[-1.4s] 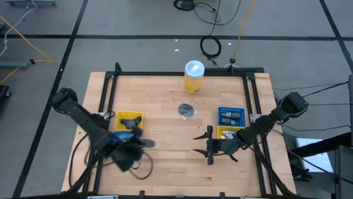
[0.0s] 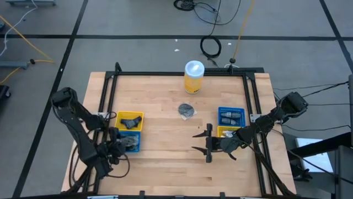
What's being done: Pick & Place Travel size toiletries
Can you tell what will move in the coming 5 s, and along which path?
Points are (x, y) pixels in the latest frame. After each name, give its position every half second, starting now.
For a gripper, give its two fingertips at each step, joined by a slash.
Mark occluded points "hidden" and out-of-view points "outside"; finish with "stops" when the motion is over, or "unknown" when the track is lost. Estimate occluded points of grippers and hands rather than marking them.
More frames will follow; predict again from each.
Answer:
round grey item in clear wrapper: (187, 111) (187, 111) (187, 111) (187, 111) (187, 110) (186, 116) (182, 128) (177, 140) (173, 145) (156, 149) (127, 142)
robot's left gripper: (125, 135)/(125, 144) (129, 131)/(131, 142) (152, 132)/(153, 139) (168, 122)/(169, 128) (172, 125)/(173, 130) (173, 131)/(173, 137) (174, 144)/(172, 152) (178, 137)/(177, 147) (176, 147)/(175, 148) (154, 149)/(154, 149) (124, 137)/(124, 137)
robot's right gripper: (192, 147)/(192, 137) (192, 146)/(193, 137) (188, 142)/(189, 133) (183, 125)/(184, 118) (185, 118)/(186, 111) (187, 119)/(187, 118) (181, 139)/(181, 139) (178, 148)/(178, 148) (180, 148)/(180, 147) (187, 155)/(185, 148) (189, 155)/(187, 148)

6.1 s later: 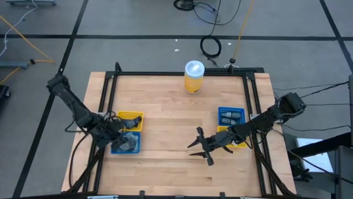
robot's left gripper: (125, 138)/(127, 143) (127, 133)/(130, 140) (128, 141)/(128, 141) (130, 140)/(130, 142) (126, 140)/(126, 140) (126, 143)/(126, 143) (124, 133)/(125, 139) (127, 144)/(127, 144) (138, 141)/(138, 142) (149, 122)/(149, 123) (154, 111)/(154, 112)
robot's right gripper: (189, 154)/(187, 148) (189, 154)/(187, 148) (189, 154)/(187, 148) (189, 152)/(187, 146) (189, 151)/(187, 145) (189, 151)/(187, 144) (189, 151)/(187, 144) (189, 151)/(187, 144) (194, 146)/(193, 141) (218, 126)/(218, 125) (223, 122)/(223, 122)

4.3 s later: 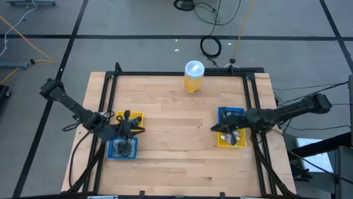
robot's left gripper: (146, 130)/(146, 131) (153, 116)/(153, 117) (151, 111)/(151, 112) (141, 116)/(141, 116) (138, 116)/(138, 116) stops
robot's right gripper: (210, 131)/(210, 130) (223, 124)/(222, 124) (224, 119)/(224, 119) (223, 118)/(223, 118) (223, 118)/(223, 118) (223, 118)/(223, 118) (223, 118)/(223, 118) (223, 118)/(223, 118) (223, 118)/(223, 118) (224, 118)/(224, 118) (221, 120)/(221, 120)

